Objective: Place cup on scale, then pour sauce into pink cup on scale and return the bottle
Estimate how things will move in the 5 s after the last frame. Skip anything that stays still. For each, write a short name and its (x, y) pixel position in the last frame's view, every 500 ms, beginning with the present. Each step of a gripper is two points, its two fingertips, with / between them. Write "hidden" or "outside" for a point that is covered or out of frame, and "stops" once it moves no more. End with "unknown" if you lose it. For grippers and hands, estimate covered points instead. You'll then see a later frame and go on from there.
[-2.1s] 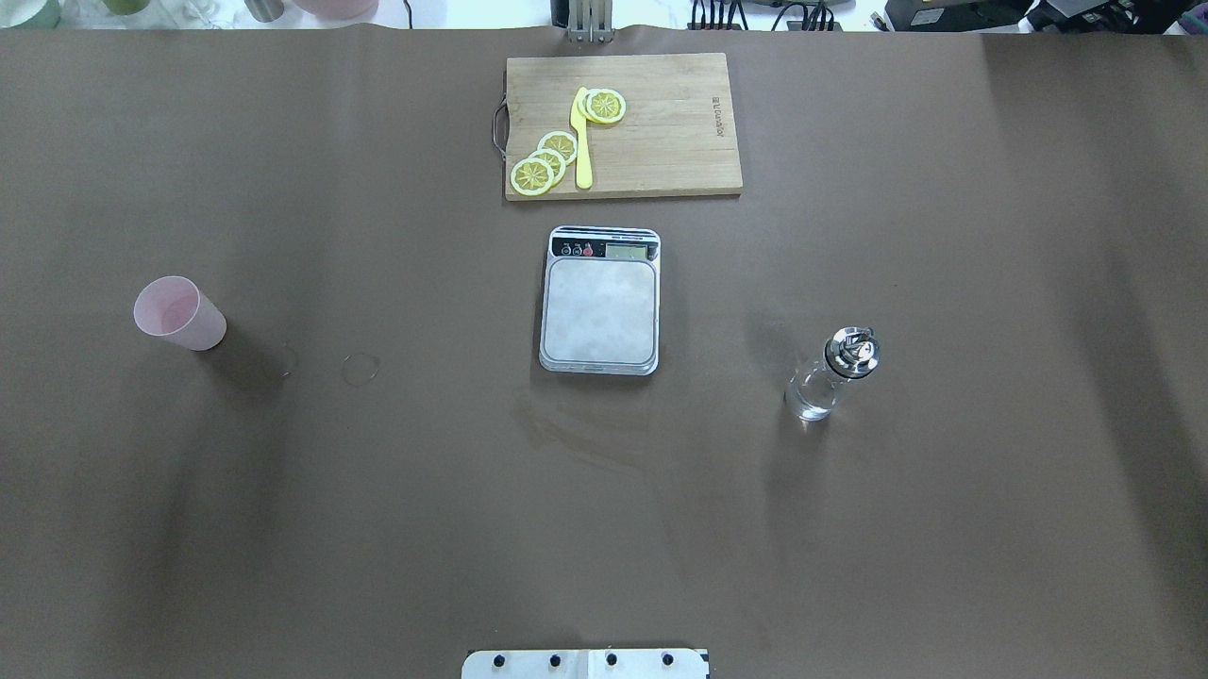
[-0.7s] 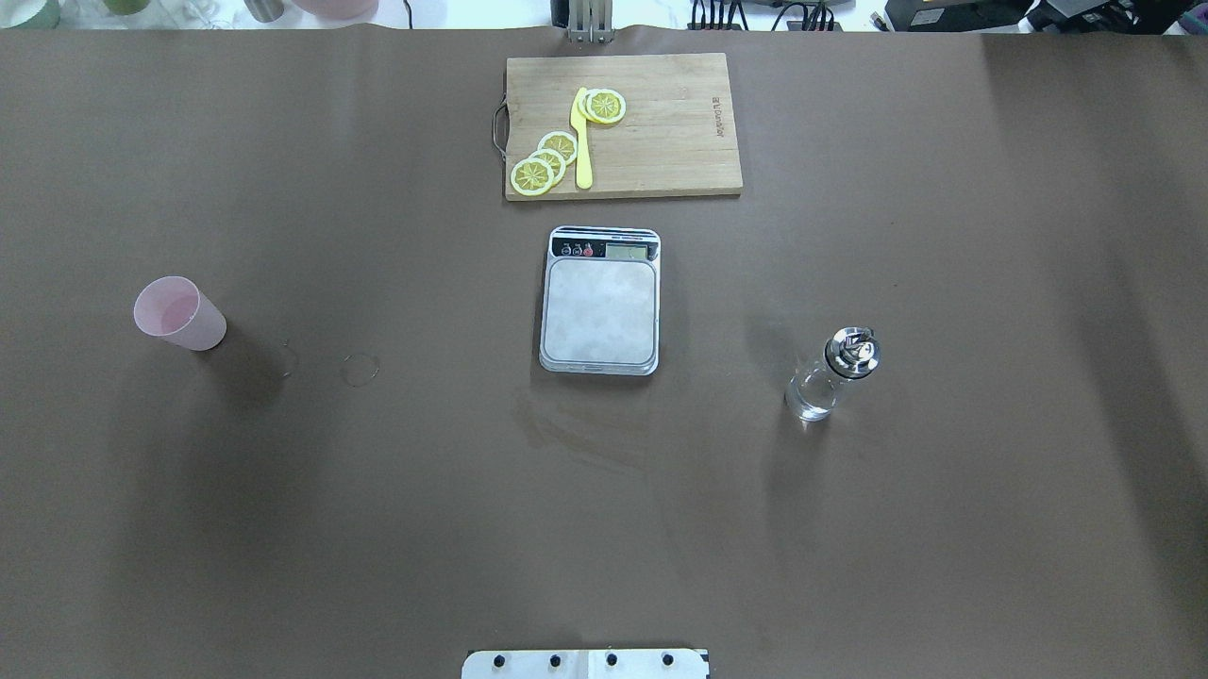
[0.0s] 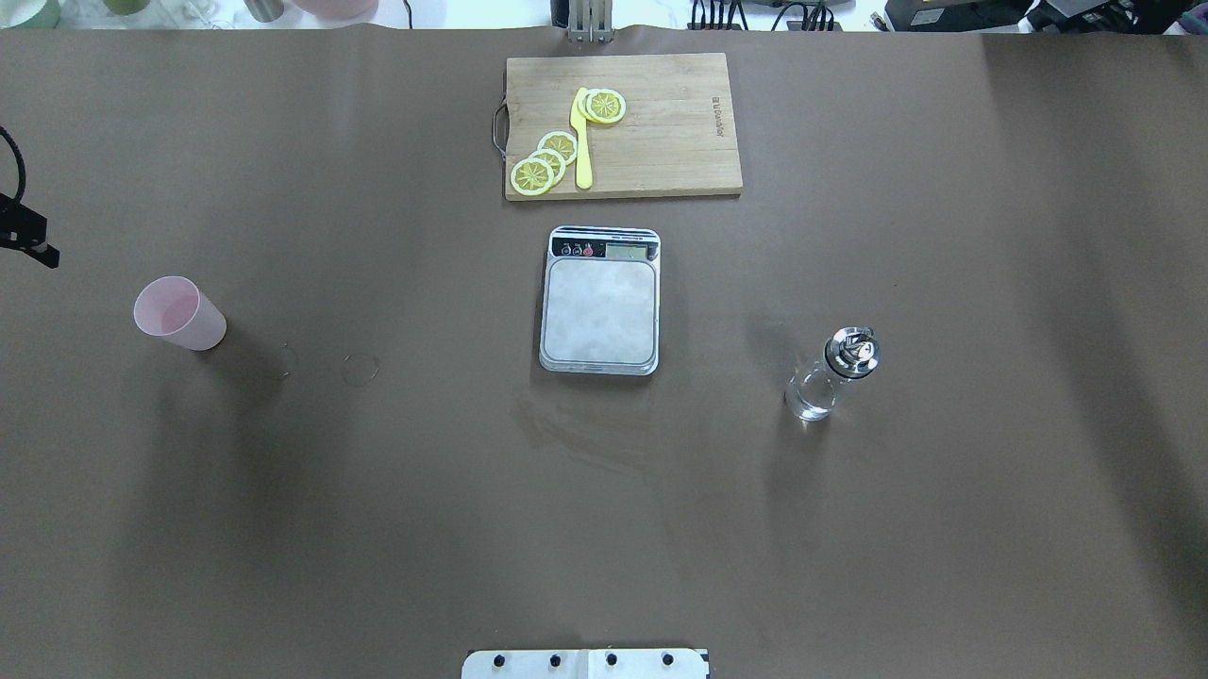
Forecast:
pink plastic cup: (179, 313) (179, 313) (179, 313) (179, 313) (179, 313) (180, 313) (182, 312) (185, 309) (197, 300) (228, 275) (349, 247)
robot's left gripper: outside/(54, 263) (24, 289)/(100, 270) (45, 293)/(120, 274) (63, 299)/(137, 281) (84, 311)/(151, 297) (106, 321)/(162, 309) (124, 326)/(161, 318) (150, 319)/(158, 317) (161, 313)/(163, 312) (194, 286)/(196, 286) (314, 256)/(316, 255)
robot's right gripper: outside outside outside (1098, 293)/(1206, 322) (969, 368)/(1077, 390) (894, 432)/(998, 441) (854, 457)/(949, 460) (833, 473)/(918, 471) (838, 455)/(923, 450) (800, 431)/(880, 422) (798, 418)/(878, 409)

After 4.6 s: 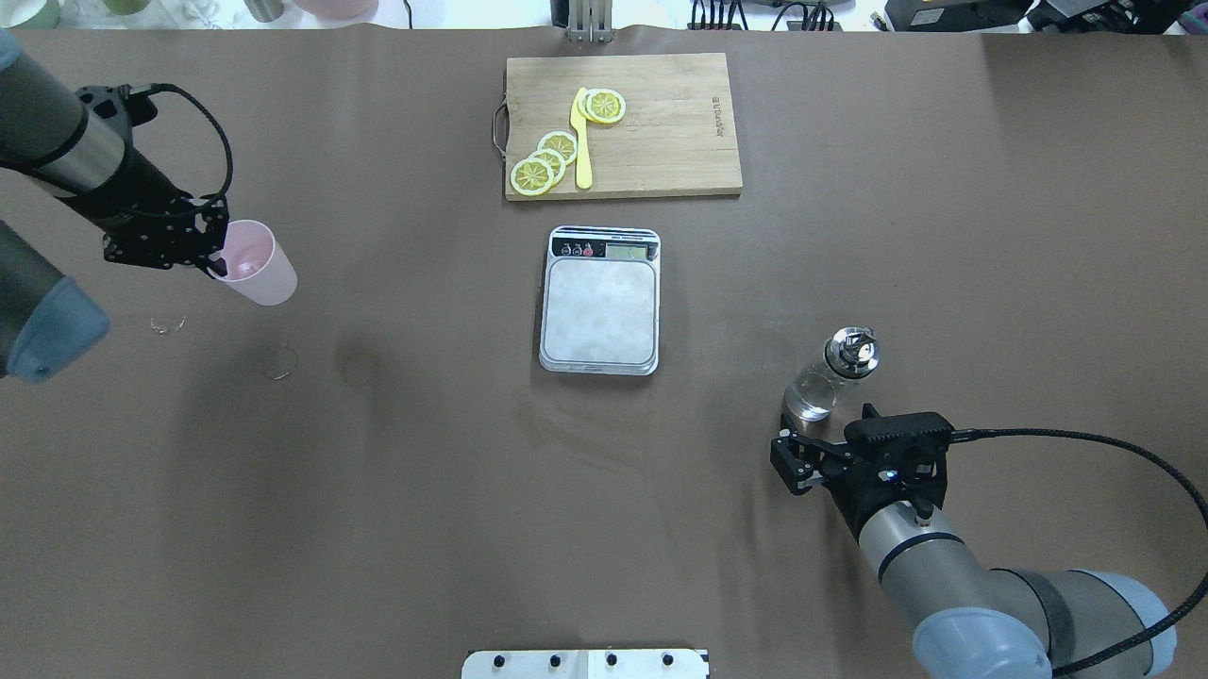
pink plastic cup: (253, 262) (384, 242) (464, 242) (536, 246) (604, 250) (604, 263) stops
clear glass bottle with metal spout: (830, 375) (830, 375) (830, 375) (830, 374) (830, 373) (829, 371) (829, 366) (829, 357) (863, 288) (875, 237) (859, 209)
robot's left gripper: (222, 273)/(224, 272) (348, 253)/(350, 252) (461, 228)/(463, 227) (540, 241)/(542, 240) (578, 263)/(580, 262) (584, 279)/(586, 278) (571, 288)/(590, 277) (523, 275)/(592, 236) (402, 257)/(486, 244) (252, 212)/(339, 213) (84, 168)/(173, 173)
robot's right gripper: (794, 426)/(874, 417) (802, 416)/(881, 407) (818, 398)/(898, 389) (816, 382)/(896, 374) (803, 384)/(881, 376) (788, 379)/(865, 370) (796, 377)/(872, 367) (810, 352)/(866, 342) (856, 288)/(919, 271) (867, 246)/(931, 224) (841, 223)/(893, 188)

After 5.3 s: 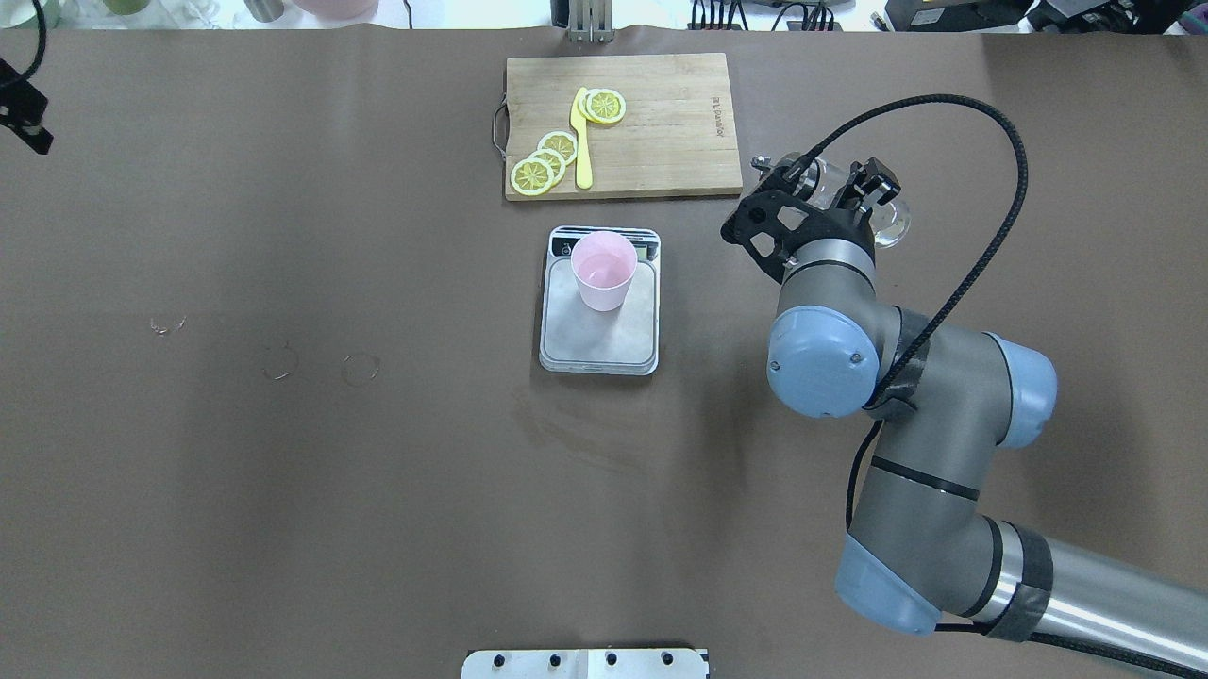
clear glass bottle with metal spout: (840, 198) (813, 197) (773, 216) (753, 232) (745, 234) (738, 230) (736, 212) (738, 178) (734, 188) (735, 191) (765, 180)
robot's left gripper: outside/(43, 146) outside outside outside outside outside outside outside stops
robot's right gripper: (824, 210)/(866, 167) (808, 209)/(836, 160) (770, 229)/(789, 181) (752, 247)/(765, 199) (748, 253)/(755, 206) (741, 246)/(741, 198) (739, 227)/(732, 177) (744, 196)/(733, 143) (745, 204)/(743, 152) (722, 213)/(737, 163) (746, 197)/(781, 151)

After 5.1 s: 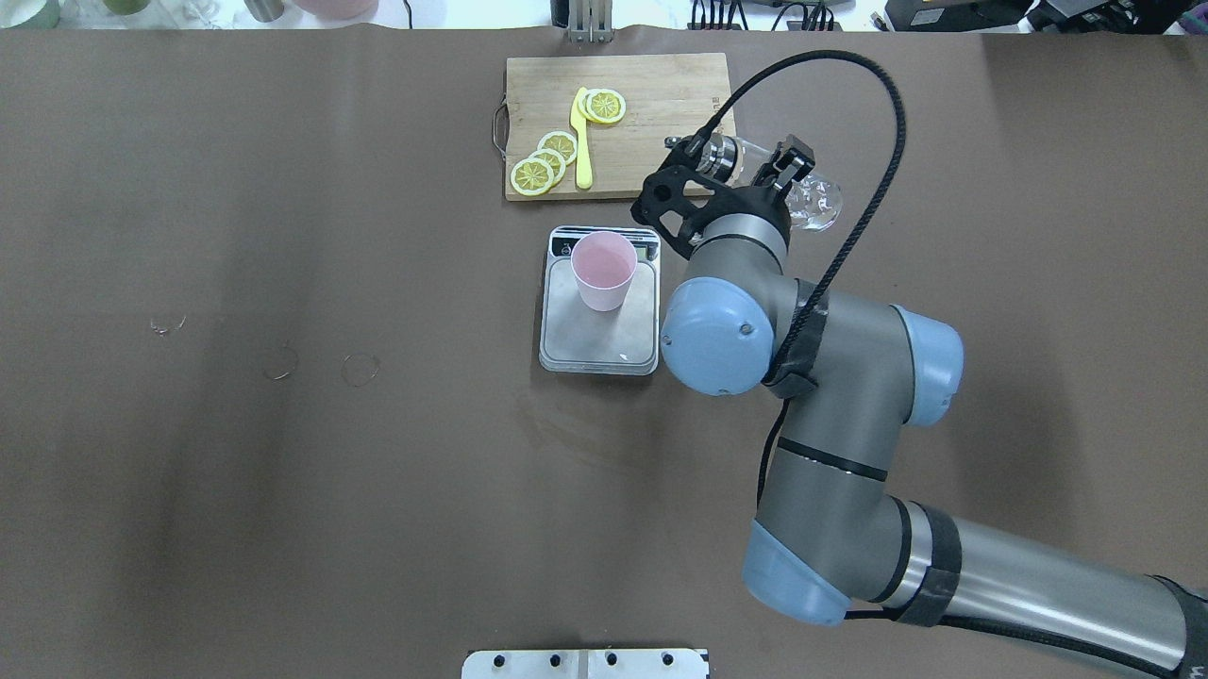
clear glass bottle with metal spout: (768, 179) (869, 159) (935, 186) (946, 213) (942, 229) (936, 244) (933, 250) stops
robot's right gripper: (754, 192)/(792, 146) (848, 166)/(905, 133) (916, 183)/(978, 170) (928, 200)/(986, 201) (929, 221)/(983, 225) (925, 232)/(978, 236) (922, 237)/(974, 241) (921, 242)/(973, 245) (917, 242)/(970, 244) (905, 242)/(979, 246) (899, 248)/(973, 253)

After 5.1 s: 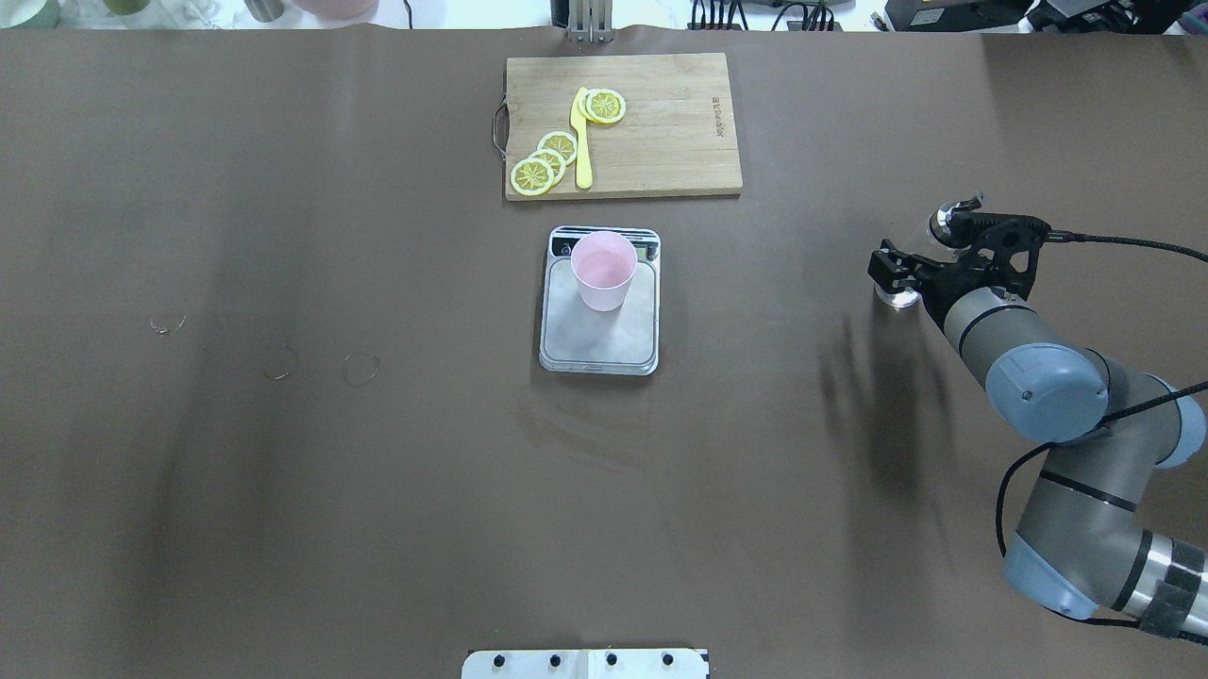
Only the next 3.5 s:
robot's right gripper: (900, 251)/(975, 255) (925, 274)/(1002, 277) (943, 286)/(1030, 288) (1012, 267)/(1110, 273) (1156, 218)/outside outside outside outside

